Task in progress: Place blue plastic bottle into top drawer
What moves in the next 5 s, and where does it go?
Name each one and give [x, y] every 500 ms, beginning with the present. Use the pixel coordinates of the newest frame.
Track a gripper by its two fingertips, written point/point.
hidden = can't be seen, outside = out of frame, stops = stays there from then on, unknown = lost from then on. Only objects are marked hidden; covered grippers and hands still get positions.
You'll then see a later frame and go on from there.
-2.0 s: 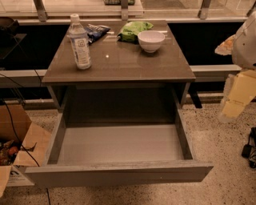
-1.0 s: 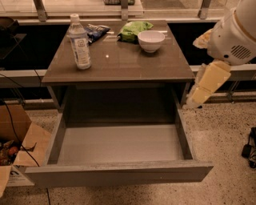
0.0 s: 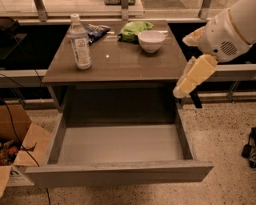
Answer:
robot gripper: [177, 94]/[184, 40] [151, 85]/[160, 36] [129, 77]/[140, 32] [117, 71]/[127, 29] [107, 64]/[116, 26] [107, 63]/[116, 26] [102, 66]/[112, 30] [96, 64]/[106, 29] [88, 63]/[96, 28] [80, 61]/[87, 28] [74, 55]/[82, 28]

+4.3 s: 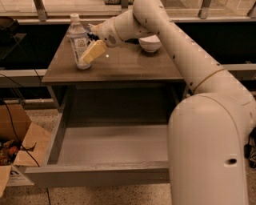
clear plastic bottle with blue label: [80, 44] [78, 44] [76, 43] [76, 40] [82, 35] [95, 48] [107, 66] [113, 89] [118, 109] [120, 115] [120, 120]
robot gripper: [82, 62]/[89, 28] [76, 57]/[83, 28] [70, 52]/[78, 29] [67, 45]/[75, 26] [74, 42]/[81, 20] [86, 56]/[93, 32] [97, 73]/[104, 50] [103, 94]/[110, 73] [108, 113]/[115, 94] [109, 119]/[116, 101] [110, 124]/[116, 107]

